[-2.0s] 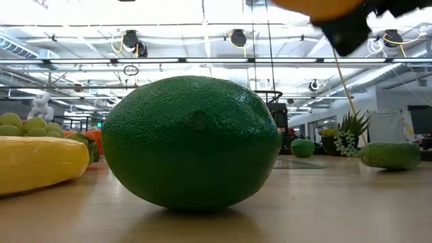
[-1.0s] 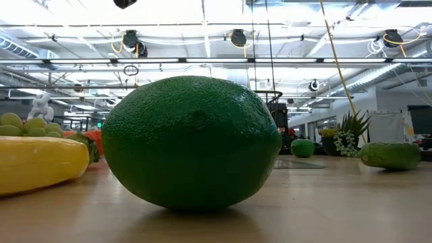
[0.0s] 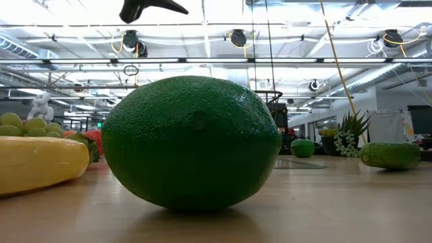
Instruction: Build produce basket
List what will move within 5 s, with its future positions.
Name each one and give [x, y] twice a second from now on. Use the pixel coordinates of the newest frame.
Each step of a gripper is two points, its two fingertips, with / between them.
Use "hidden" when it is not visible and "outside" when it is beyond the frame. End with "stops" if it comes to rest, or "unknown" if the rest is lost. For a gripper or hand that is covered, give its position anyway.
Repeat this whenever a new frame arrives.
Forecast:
robot's left gripper: [190, 13]/outside [189, 14]/outside [186, 20]/[197, 3] [186, 23]/[197, 7] [188, 18]/outside [189, 16]/outside outside outside outside outside outside

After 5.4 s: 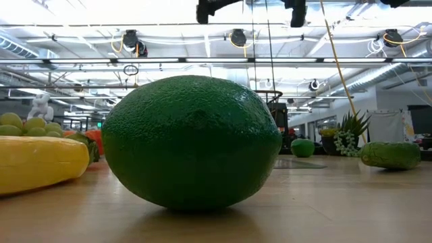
robot's left gripper: outside outside outside outside outside outside [201, 52]/[213, 36] [198, 90]/[212, 83] [189, 107]/[205, 101] [189, 90]/[209, 78] [182, 43]/[194, 25]
robot's right gripper: outside outside outside outside outside outside outside outside outside/[297, 2] outside outside

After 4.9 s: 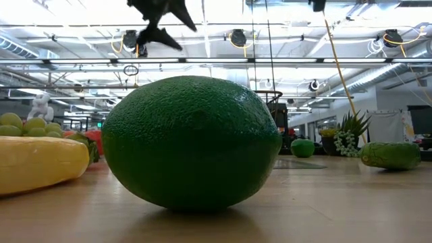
robot's left gripper: [184, 50]/[197, 32] [175, 36]/[184, 20] [165, 27]/[171, 10] [161, 20]/outside [157, 16]/outside [148, 16]/outside [149, 41]/[161, 25] [102, 79]/[120, 76] [87, 101]/[114, 101] [77, 123]/[106, 124] [74, 138]/[102, 139]
robot's right gripper: outside outside outside outside/[301, 22] outside/[303, 24] outside/[321, 39] [303, 3]/[328, 43] [303, 21]/[314, 52] [299, 55]/[299, 64] [294, 60]/[293, 64] [290, 56]/[290, 62]

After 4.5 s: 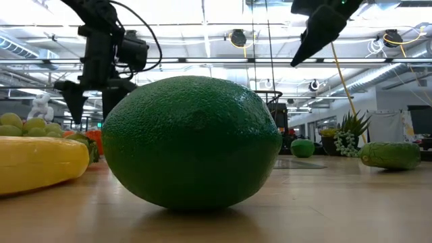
red bell pepper: [98, 143] [98, 143] [99, 142] [99, 142] [100, 141] [100, 141] [101, 141] [101, 141] [101, 142] [102, 143] [108, 116]
robot's left gripper: [77, 123]/[106, 124] [74, 138]/[102, 139] [76, 140]/[105, 141] [82, 139]/[102, 141] [73, 124]/[77, 128] [103, 119]/[96, 120] [108, 123]/[103, 125] [107, 123]/[102, 126] [104, 135]/[98, 140] [107, 137]/[102, 141] [107, 117]/[105, 116]
robot's right gripper: [294, 60]/[293, 64] [290, 56]/[290, 62] [288, 55]/[289, 61] [290, 56]/[290, 62] [285, 52]/[293, 64] [283, 49]/[295, 65] [284, 43]/[296, 63] [286, 34]/[298, 60] [286, 33]/[299, 60] [285, 32]/[300, 60] [280, 30]/[297, 58]

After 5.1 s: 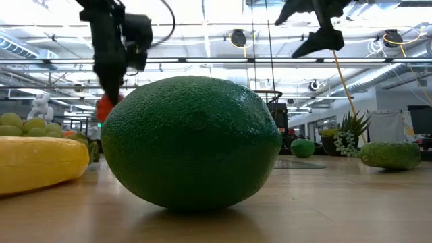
red bell pepper: [110, 109] [159, 41] hidden hidden hidden hidden hidden hidden hidden hidden hidden
robot's left gripper: [115, 109]/[115, 106] [158, 49]/[162, 33] outside outside outside outside outside outside outside outside outside
robot's right gripper: [276, 25]/[293, 55] outside/[262, 19] outside outside outside outside outside outside outside outside outside

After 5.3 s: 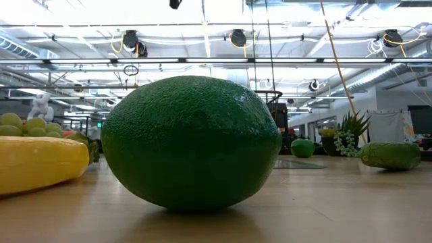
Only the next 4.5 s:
red bell pepper: hidden hidden hidden hidden hidden hidden hidden [271, 7] [250, 35] [230, 59]
robot's right gripper: outside outside outside outside outside outside outside outside/[281, 13] [247, 22]/[260, 40] [227, 54]/[241, 71]

